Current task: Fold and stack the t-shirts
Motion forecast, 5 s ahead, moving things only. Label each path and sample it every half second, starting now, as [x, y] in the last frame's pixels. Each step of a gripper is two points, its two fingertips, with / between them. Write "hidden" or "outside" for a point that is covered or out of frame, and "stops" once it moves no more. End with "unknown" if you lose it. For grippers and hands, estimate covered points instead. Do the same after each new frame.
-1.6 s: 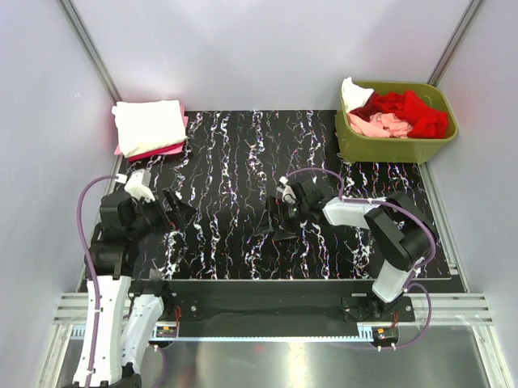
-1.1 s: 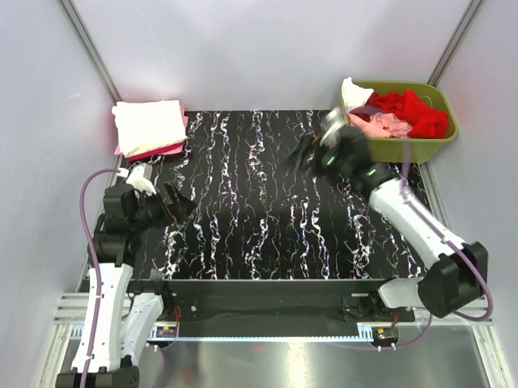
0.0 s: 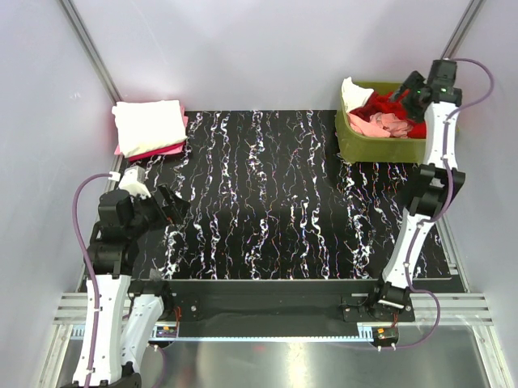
red t-shirt: [409, 113] [383, 96] [357, 79] [318, 126] [303, 232] [296, 236] stops
left gripper: [189, 206]/[163, 186] [188, 206]/[162, 186] [186, 205]/[161, 185] [185, 205]/[161, 184] [192, 206]/[170, 184] [221, 218]/[206, 191] [255, 223]/[251, 195] [268, 210]/[269, 187] [271, 210]/[274, 191] [270, 204]/[273, 194] [256, 190]/[258, 186]
right gripper: [392, 98]/[408, 116] [368, 79]/[380, 92] [345, 61]/[351, 69] [344, 84]/[352, 92] [347, 165]/[363, 180] [337, 196]/[358, 214] [324, 218]/[346, 235] [327, 214]/[349, 231] [328, 217]/[349, 233] [329, 218]/[351, 233] [335, 214]/[358, 229]

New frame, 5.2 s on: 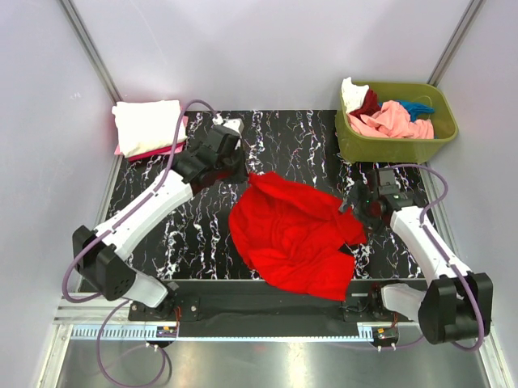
red t-shirt: [295, 235] [286, 236] [273, 236] [260, 235] [259, 235] [259, 235] [259, 232] [260, 211] [261, 202] [258, 199] [257, 198]
left gripper: [245, 179]/[247, 175] [217, 187]/[219, 183] [208, 173]/[220, 165] [200, 158]/[222, 146] [222, 198]/[229, 177] [243, 243]/[234, 216] [231, 246]/[230, 240] [215, 177]/[219, 174] [215, 171]/[225, 152] [223, 237]/[230, 215] [237, 274]/[239, 253]
right gripper: [341, 210]/[363, 227] [350, 211]/[368, 229] [347, 209]/[366, 226] [343, 207]/[364, 224] [319, 197]/[335, 210] [295, 186]/[306, 195] [302, 191]/[308, 196] [340, 206]/[344, 210] [348, 212]/[352, 215] [344, 214]/[347, 217] [343, 215]/[346, 217]

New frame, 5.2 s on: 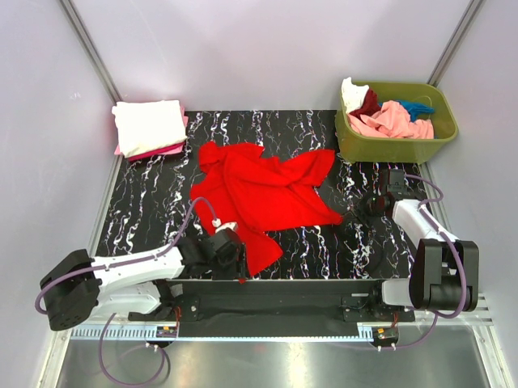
red t-shirt: [257, 198] [257, 198] [257, 198] [259, 196] [268, 192] [268, 203] [289, 210] [285, 204] stops
left gripper: [242, 278]/[244, 257] [242, 284]/[247, 279] [241, 278]/[246, 277] [241, 262]/[245, 259] [212, 207]/[213, 203] [145, 158]/[144, 152] [153, 132]/[155, 128] [194, 120]/[210, 115] [186, 167]/[214, 159] [188, 229]/[214, 220] [199, 228]/[224, 220]
right gripper: [343, 215]/[346, 217] [343, 215]/[346, 218] [341, 217]/[345, 219] [342, 210]/[345, 213] [359, 163]/[361, 167] [411, 145]/[413, 150] [409, 137]/[412, 142] [349, 118]/[361, 128] [333, 139]/[357, 153] [330, 179]/[358, 191] [324, 181]/[348, 192]

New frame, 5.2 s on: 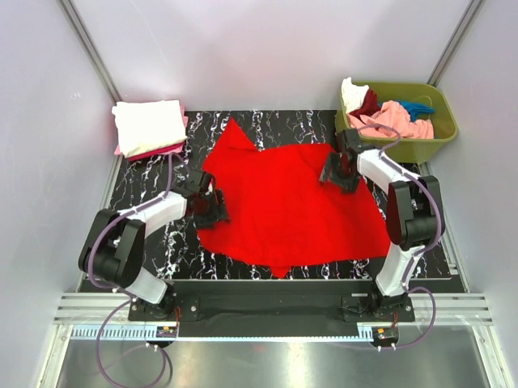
red t-shirt: [285, 203] [282, 220] [279, 231] stops
left gripper: [203, 227]/[227, 220] [197, 237]/[219, 228] [192, 238]/[212, 231] [190, 239]/[205, 234] [190, 240]/[202, 235] [190, 240]/[202, 235] [190, 240]/[202, 235] [191, 215]/[209, 210] [197, 180]/[220, 174] [202, 173]/[224, 168] [208, 173]/[222, 171]
right gripper: [321, 182]/[345, 192] [319, 200]/[342, 210] [314, 194]/[337, 204] [316, 186]/[336, 190] [318, 183]/[335, 185] [320, 182]/[331, 183] [323, 181]/[329, 182] [319, 187]/[325, 189] [306, 201]/[311, 204] [295, 210]/[299, 212] [292, 211]/[296, 213]

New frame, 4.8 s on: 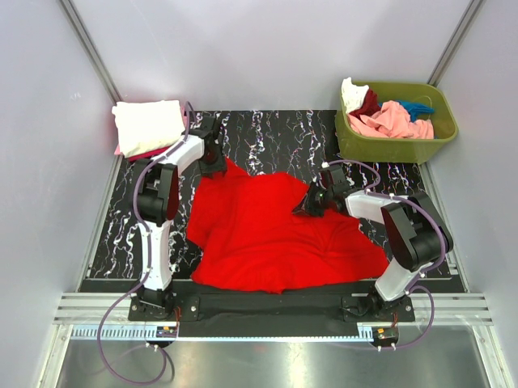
red t-shirt: [276, 233] [276, 233] [274, 232] [274, 232] [265, 218] [256, 217] [260, 229] [267, 225] [267, 222] stops
left gripper: [203, 175]/[224, 171] [213, 171]/[220, 169] [213, 166]/[220, 165] [211, 163]/[218, 161] [191, 143]/[195, 139] [148, 151]/[151, 144] [113, 165]/[114, 159] [149, 129]/[158, 123] [198, 145]/[222, 140] [190, 175]/[216, 171] [195, 188]/[227, 183]
right gripper: [292, 211]/[296, 213] [291, 211]/[295, 213] [291, 210]/[295, 213] [292, 210]/[296, 212] [312, 173]/[315, 176] [367, 167]/[369, 172] [408, 182]/[410, 188] [370, 130]/[379, 138] [327, 120]/[349, 132] [315, 154]/[338, 163] [291, 173]/[316, 179]

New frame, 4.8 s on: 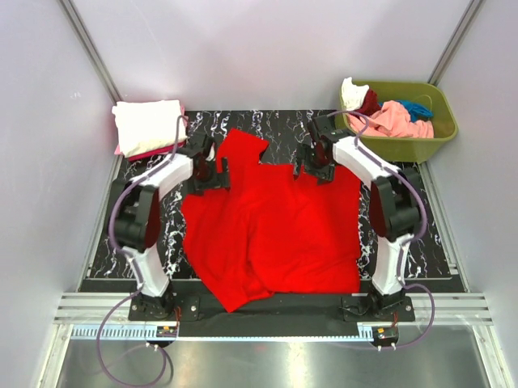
red t-shirt: [268, 222] [267, 216] [265, 200] [262, 194] stops
left gripper: [195, 193]/[227, 188] [195, 180]/[226, 176] [193, 159]/[221, 156] [193, 161]/[219, 158] [206, 230]/[228, 225] [218, 287]/[235, 281] [220, 285]/[230, 280] [222, 283]/[227, 278] [214, 275]/[219, 270] [205, 266]/[209, 261] [203, 263]/[207, 258]
right gripper: [295, 177]/[322, 183] [283, 167]/[308, 173] [283, 151]/[306, 160] [283, 154]/[307, 163] [280, 198]/[304, 206] [275, 234]/[300, 242] [274, 235]/[297, 242] [276, 235]/[300, 242] [310, 233]/[334, 248] [341, 233]/[361, 254] [349, 238]/[354, 244]

